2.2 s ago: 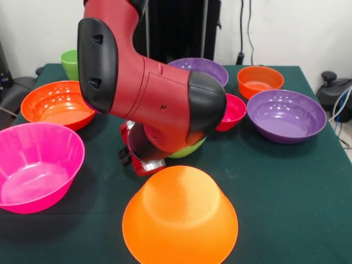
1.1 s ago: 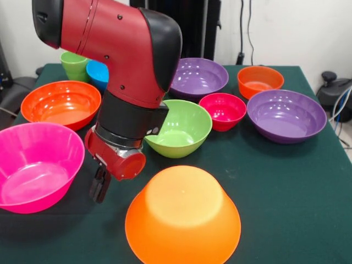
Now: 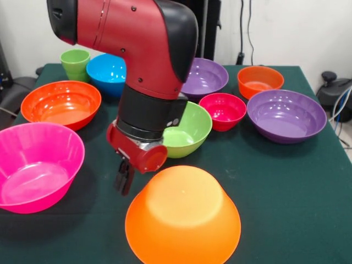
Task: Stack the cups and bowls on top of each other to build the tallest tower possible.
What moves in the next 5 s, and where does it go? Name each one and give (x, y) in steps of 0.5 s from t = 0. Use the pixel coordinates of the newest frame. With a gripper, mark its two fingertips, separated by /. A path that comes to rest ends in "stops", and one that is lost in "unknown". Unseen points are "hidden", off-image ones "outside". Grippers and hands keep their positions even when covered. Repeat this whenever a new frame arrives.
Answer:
large orange bowl: (183, 219) (185, 219) (187, 219) (187, 219) (189, 219) (195, 219) (198, 221) stops
gripper: (121, 192)/(121, 192) (139, 193)/(139, 193) (144, 188)/(144, 188) (144, 181)/(144, 181) (151, 176)/(151, 176) (165, 171)/(165, 171) (193, 170)/(179, 159) (197, 168)/(182, 157) (195, 162)/(181, 151) (199, 159)/(184, 147) (200, 157)/(186, 145)

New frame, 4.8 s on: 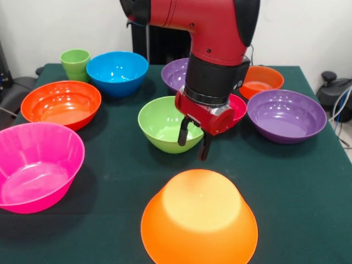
light green bowl: (174, 124) (174, 124) (174, 124) (174, 124) (174, 124) (174, 124) (173, 124) (172, 124) (168, 112) (166, 92) (159, 83)
gripper: (200, 158)/(185, 147) (201, 156)/(186, 144) (203, 152)/(188, 141) (204, 143)/(189, 131) (210, 141)/(195, 130) (215, 143)/(201, 132) (204, 135)/(204, 135) (202, 135)/(202, 135) (194, 124)/(194, 124) (186, 100)/(186, 100) (181, 94)/(181, 94)

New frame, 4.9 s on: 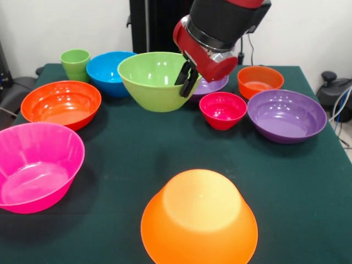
light green bowl: (159, 81) (159, 92) (166, 114) (180, 134) (196, 141) (197, 146) (200, 154) (201, 162) (195, 169) (191, 179) (205, 186)
gripper: (181, 94)/(181, 94) (182, 106)/(182, 106) (187, 135)/(187, 135) (202, 162)/(202, 162) (219, 170)/(219, 170) (222, 172)/(222, 172) (222, 180)/(222, 180) (223, 192)/(223, 192) (214, 203)/(214, 203) (209, 217)/(209, 217) (228, 227)/(228, 227)

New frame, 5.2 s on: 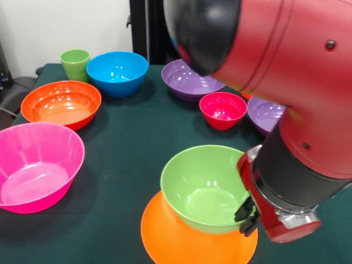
light green bowl: (212, 189) (224, 185) (234, 182) (237, 180) (232, 177) (223, 172) (211, 167) (200, 164) (194, 163) (194, 162) (197, 163)
gripper: (238, 228)/(238, 228) (256, 224)/(256, 224) (268, 219)/(268, 219) (270, 218)/(270, 218) (262, 215)/(262, 215) (251, 209)/(251, 209) (236, 204)/(236, 204) (222, 199)/(222, 199) (214, 197)/(214, 197) (213, 195)/(213, 195) (218, 196)/(218, 196)

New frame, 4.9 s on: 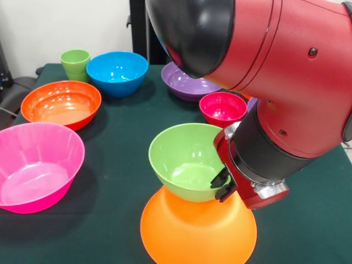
light green bowl: (197, 162) (196, 164) (197, 169) (205, 175) (210, 178) (211, 179) (207, 178) stops
gripper: (218, 195)/(218, 195) (217, 199)/(217, 199) (218, 204)/(218, 204) (226, 211)/(226, 211) (233, 215)/(233, 215) (232, 217)/(232, 217) (232, 218)/(232, 218) (232, 218)/(232, 218) (232, 220)/(231, 216) (238, 232)/(226, 205) (241, 232)/(228, 204)

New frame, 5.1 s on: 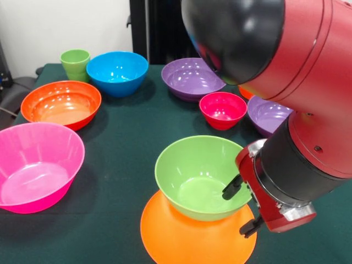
gripper: (243, 231)/(230, 204) (249, 218)/(234, 192) (255, 186)/(235, 162) (246, 175)/(221, 155) (193, 152)/(169, 136) (130, 154)/(110, 136) (104, 169)/(79, 154) (82, 187)/(52, 176) (77, 216)/(48, 208) (71, 229)/(44, 221) (56, 221)/(29, 212)

